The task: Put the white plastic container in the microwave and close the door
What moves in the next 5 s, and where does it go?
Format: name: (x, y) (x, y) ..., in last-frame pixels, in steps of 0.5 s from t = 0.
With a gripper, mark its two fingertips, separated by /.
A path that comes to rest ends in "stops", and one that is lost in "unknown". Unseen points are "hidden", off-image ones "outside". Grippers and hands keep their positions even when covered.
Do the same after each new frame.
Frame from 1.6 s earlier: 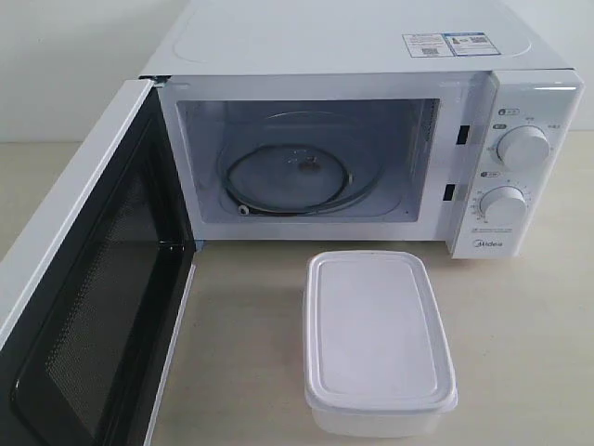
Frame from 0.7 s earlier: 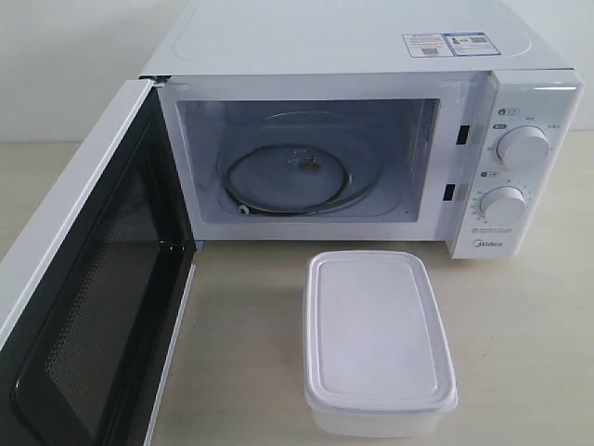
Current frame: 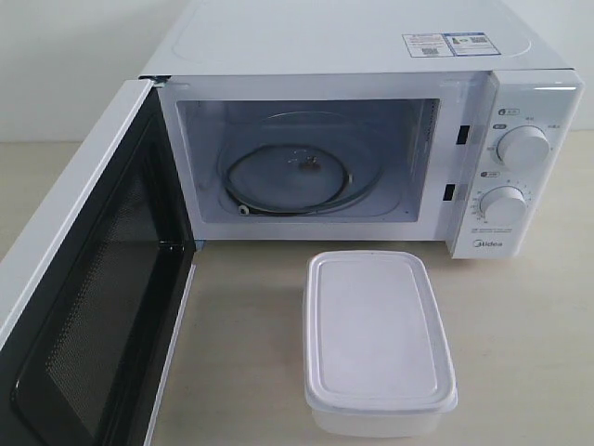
robot's right gripper: outside outside outside outside outside (542, 176)/(543, 176) (501, 277)/(501, 278) (481, 248)/(482, 248) (432, 310)/(432, 310) (433, 298)/(447, 310) (422, 325)/(441, 338)

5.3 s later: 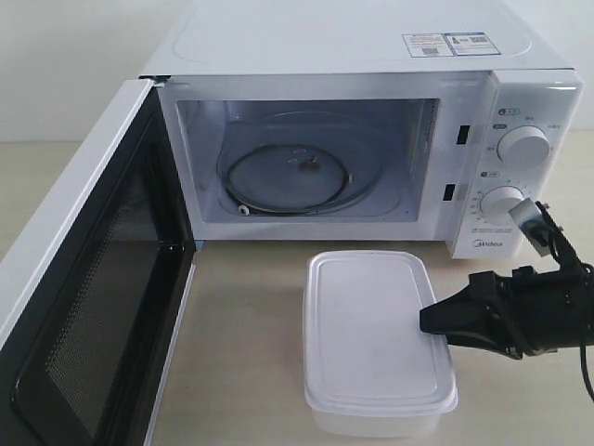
white plastic container: (376, 342) (374, 345) (370, 353) (353, 330) (355, 300) (332, 291) (270, 214) (272, 169) (296, 162) (293, 155) (291, 153)
robot's right gripper: (416, 318)/(436, 331) (418, 330)/(438, 344) (424, 337)/(428, 340) (407, 309)/(410, 312) (430, 300)/(433, 305) (394, 306)/(398, 311) (319, 229)/(323, 235) (312, 163)/(318, 168) (344, 154)/(349, 161) (324, 137)/(338, 160) (308, 173)/(309, 173)

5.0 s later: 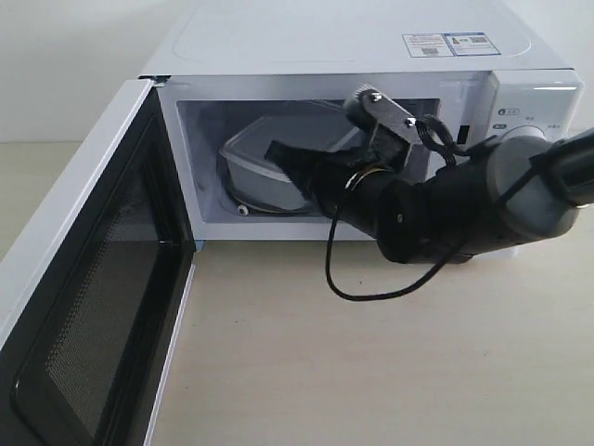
robot's right gripper: (308, 173)/(309, 173) (298, 189)/(298, 189) (285, 186)/(285, 186) (313, 262)/(314, 261) (341, 270)/(342, 270) (370, 271)/(370, 271) outside outside outside outside outside

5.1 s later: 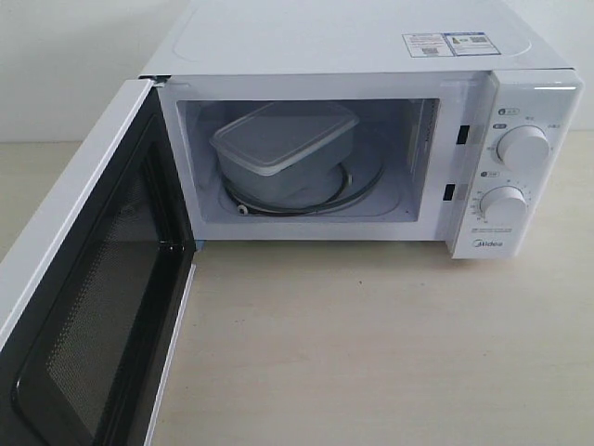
white microwave door: (93, 294) (93, 294) (92, 293) (91, 293) (90, 293) (90, 293) (90, 293) (93, 294) (97, 295) (245, 272) (302, 233)
robot's left gripper: outside outside outside outside outside outside outside outside (39, 264)/(42, 264) (154, 243)/(157, 243) (169, 201)/(172, 202)

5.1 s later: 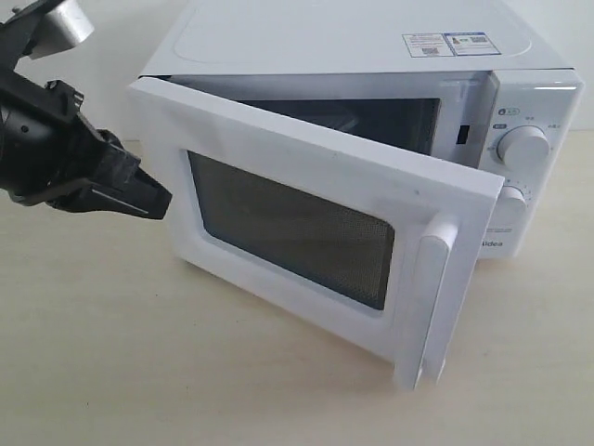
white microwave door: (314, 226) (316, 206) (317, 187) (318, 196) (317, 218) (316, 222) (318, 206) (318, 189) (318, 187) (318, 187) (316, 177)
robot's left gripper: (169, 204)/(172, 204) (220, 162)/(223, 162) (217, 124)/(220, 125) (224, 97)/(227, 97) (198, 90)/(201, 90) (179, 169)/(182, 169) (218, 135)/(221, 136) (218, 134)/(220, 134) (178, 127)/(181, 128) (107, 156)/(110, 157) (81, 190)/(84, 192)
robot's right gripper: outside outside outside outside outside outside (419, 211)/(420, 211) (393, 160)/(394, 159) (420, 143)/(420, 143) (389, 137)/(390, 137) (412, 134)/(412, 134)

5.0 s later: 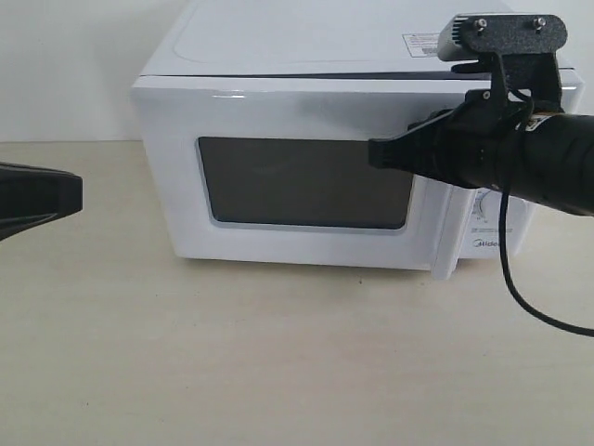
robot's left gripper: (81, 190)/(84, 192) (81, 191)/(84, 192) (81, 191)/(84, 192) (83, 198)/(87, 199) (71, 183)/(74, 185) (69, 179)/(72, 180) (68, 178)/(72, 180) (67, 174)/(70, 176) stops
robot's right gripper: (412, 134)/(412, 134) (415, 128)/(415, 128) (417, 122)/(418, 122) (426, 121)/(426, 121) (430, 111)/(430, 111) (461, 203)/(461, 203) (472, 198)/(472, 198) outside outside outside outside

